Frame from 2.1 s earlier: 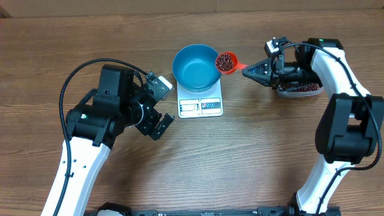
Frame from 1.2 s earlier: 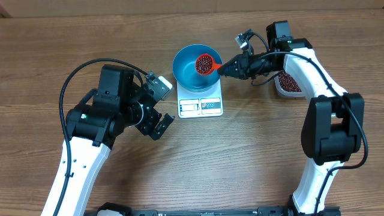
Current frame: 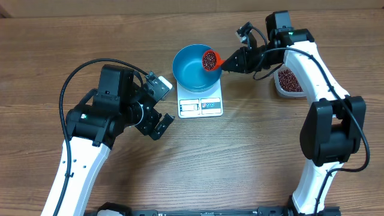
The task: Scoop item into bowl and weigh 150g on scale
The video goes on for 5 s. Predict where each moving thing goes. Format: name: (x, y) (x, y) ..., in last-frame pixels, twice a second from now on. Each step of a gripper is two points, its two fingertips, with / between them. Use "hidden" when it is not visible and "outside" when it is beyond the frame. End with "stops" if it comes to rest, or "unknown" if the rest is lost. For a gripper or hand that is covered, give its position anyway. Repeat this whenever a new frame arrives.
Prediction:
red measuring scoop: (212, 61) (203, 64) (203, 60) (203, 50) (199, 51) hidden (234, 43) hidden hidden hidden hidden
robot's right gripper: (223, 68)/(223, 68) (213, 72)/(213, 72) (213, 70)/(213, 70) (215, 63)/(215, 63) (211, 62)/(211, 62) (215, 62)/(215, 62) (269, 65)/(269, 65) (297, 74)/(297, 74) (301, 71)/(301, 71) (308, 68)/(308, 68) (302, 70)/(302, 70)

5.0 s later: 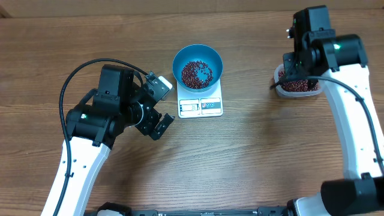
robot's right gripper: (302, 70)/(302, 70) (309, 79)/(309, 79) (312, 83)/(312, 83) (317, 83)/(317, 83) (317, 81)/(317, 81) (317, 77)/(317, 77) (317, 77)/(317, 77) (317, 83)/(317, 83) (313, 88)/(313, 88) (299, 93)/(299, 93) (296, 96)/(296, 96)

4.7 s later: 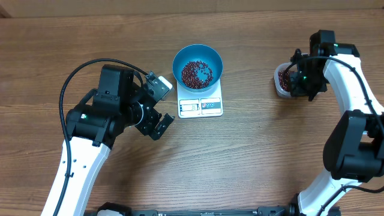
red measuring scoop: hidden hidden (304, 81) (301, 79) (298, 78) (303, 80) (305, 80) (303, 77) (295, 72) (271, 66) (240, 61)
robot's right gripper: (295, 95)/(295, 95) (299, 94)/(299, 94) (303, 90)/(303, 90) (301, 88)/(301, 88) (300, 89)/(300, 89) (305, 90)/(305, 90) (308, 91)/(308, 91) (306, 89)/(306, 89) (303, 83)/(303, 83) (276, 79)/(276, 79) (244, 71)/(244, 71)

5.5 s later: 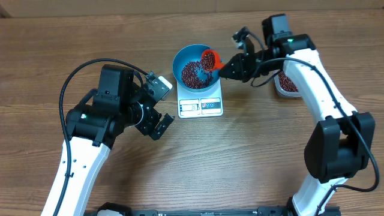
red measuring scoop: (212, 61) (206, 62) (205, 61) (204, 61) (203, 60) (205, 51) hidden hidden hidden hidden hidden
robot's right gripper: (221, 75)/(221, 75) (215, 76)/(215, 76) (214, 77)/(214, 77) (214, 76)/(214, 76) (213, 73)/(213, 73) (218, 68)/(218, 68) (224, 66)/(224, 66) (299, 76)/(299, 75) (317, 83)/(317, 83) (313, 85)/(313, 85) (311, 86)/(311, 86)

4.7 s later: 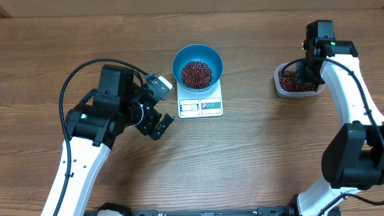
robot's right gripper: (314, 80)/(314, 80) (309, 89)/(309, 89) (295, 93)/(295, 93) (292, 93)/(292, 93) (297, 89)/(297, 89) (295, 89)/(295, 89) (293, 87)/(293, 87) (293, 87)/(293, 87) (293, 88)/(293, 88) (301, 88)/(301, 88) (310, 89)/(310, 89)

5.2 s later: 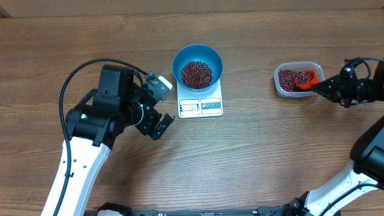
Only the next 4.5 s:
red measuring scoop: (307, 80) (308, 77) (307, 70) (276, 67) (245, 65) (219, 63) (211, 63) (209, 61) (206, 60) (204, 59)
robot's right gripper: (313, 89)/(313, 89) (314, 87)/(314, 87) (313, 81)/(313, 81) (290, 74)/(290, 74) (259, 72)/(259, 72) (227, 76)/(227, 76) (217, 74)/(217, 74) (223, 72)/(223, 72) (214, 75)/(214, 75) (216, 72)/(216, 72)

